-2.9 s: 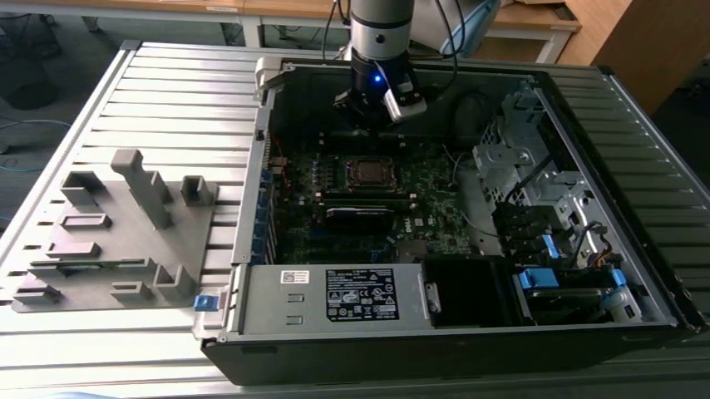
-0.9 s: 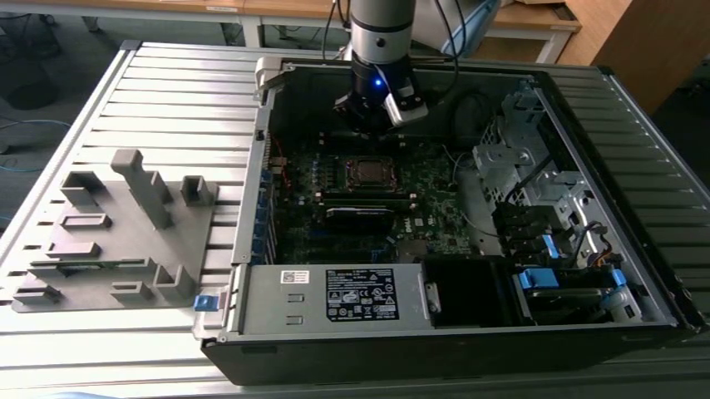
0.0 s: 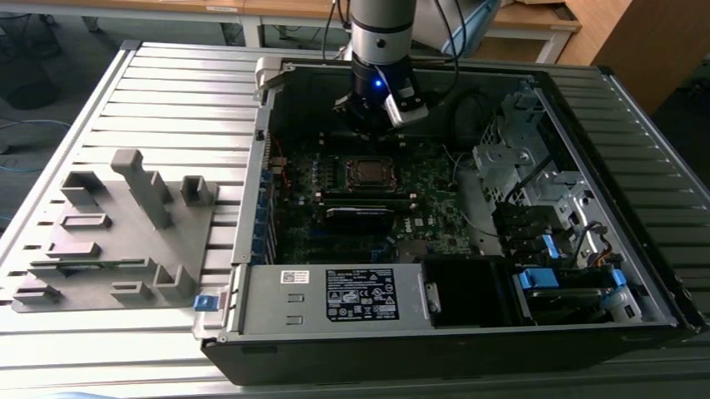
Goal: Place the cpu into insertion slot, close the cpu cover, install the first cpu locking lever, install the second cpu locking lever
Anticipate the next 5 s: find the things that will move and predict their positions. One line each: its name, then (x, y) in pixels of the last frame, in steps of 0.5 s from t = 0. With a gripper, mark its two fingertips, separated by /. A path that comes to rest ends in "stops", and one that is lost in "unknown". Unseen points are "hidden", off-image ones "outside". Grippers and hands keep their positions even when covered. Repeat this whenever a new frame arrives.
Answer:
gripper: (374, 145)/(374, 145) (372, 145)/(372, 145) (372, 145)/(372, 145) (372, 147)/(372, 147) (373, 150)/(373, 150) (373, 154)/(373, 154) stops

